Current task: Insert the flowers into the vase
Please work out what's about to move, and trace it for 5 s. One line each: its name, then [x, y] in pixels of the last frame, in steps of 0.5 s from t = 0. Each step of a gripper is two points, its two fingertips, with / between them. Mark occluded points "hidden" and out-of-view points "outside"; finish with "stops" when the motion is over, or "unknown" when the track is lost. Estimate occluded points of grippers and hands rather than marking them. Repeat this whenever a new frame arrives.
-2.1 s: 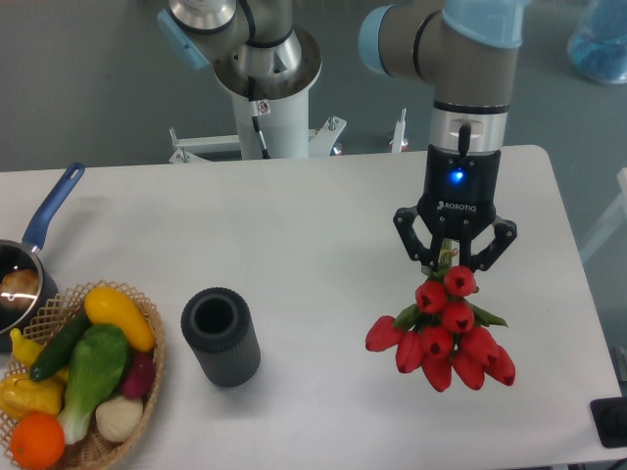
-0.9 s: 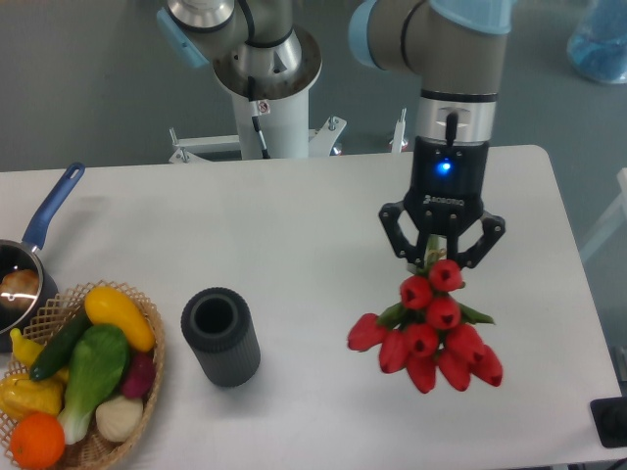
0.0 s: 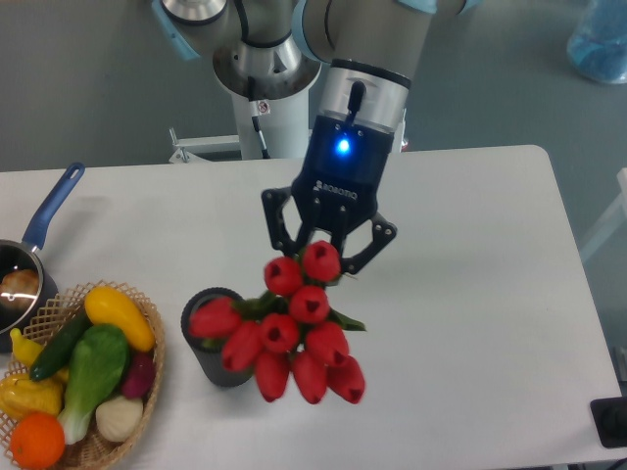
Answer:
red tulip bouquet: [285, 318] [230, 304] [195, 302] [170, 306] [147, 289] [139, 279] [136, 278] [136, 284] [139, 294] [142, 301] [145, 309]
gripper: [321, 308]/[292, 299] [269, 297]/[241, 283] [241, 299]/[214, 282] [217, 307]/[192, 288] [196, 304]/[176, 283] [186, 297]/[168, 275] [176, 295]/[158, 273] [175, 298]/[158, 276] [176, 308]/[159, 286] [179, 318]/[163, 295] [180, 319]/[164, 298]

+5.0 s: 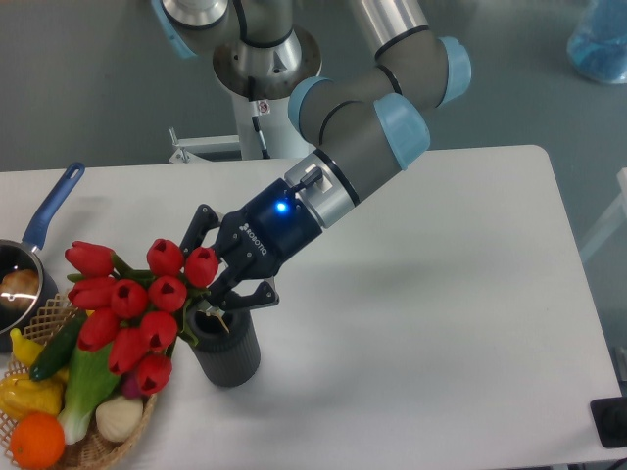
red tulip bouquet: [145, 309] [146, 315] [147, 320] [150, 314] [155, 310] [159, 308] [161, 310] [164, 310] [166, 309] [168, 309] [172, 310]
gripper: [180, 319]/[164, 298] [182, 324]/[167, 302] [181, 333]/[167, 312] [179, 328]/[166, 307] [183, 319]/[170, 298] [186, 321]/[173, 300] [190, 326]/[177, 306] [191, 325]/[179, 305] [191, 324]/[179, 304] [193, 324]/[181, 305] [197, 326]/[185, 305]

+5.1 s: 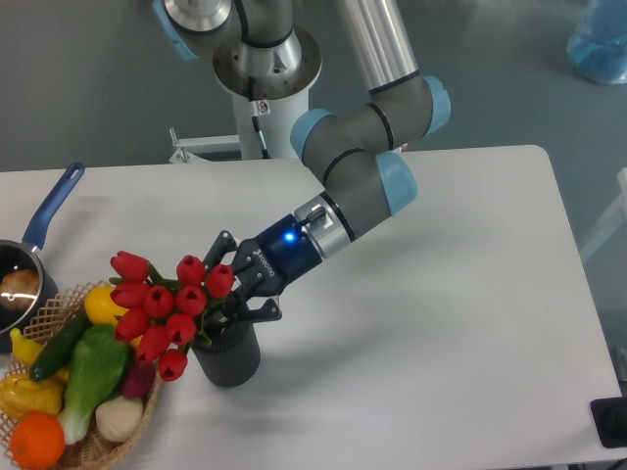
red tulip bouquet: [172, 310] [176, 309] [181, 304] [192, 293] [200, 291] [205, 284] [212, 280] [220, 280] stops
gripper: [198, 326]/[186, 306] [200, 327]/[187, 304] [211, 331]/[192, 300] [218, 334]/[193, 293] [229, 336]/[198, 288] [241, 335]/[206, 283] [268, 331]/[229, 281] [287, 332]/[246, 285] [310, 332]/[267, 286] [349, 320]/[299, 278] [418, 309]/[362, 278]

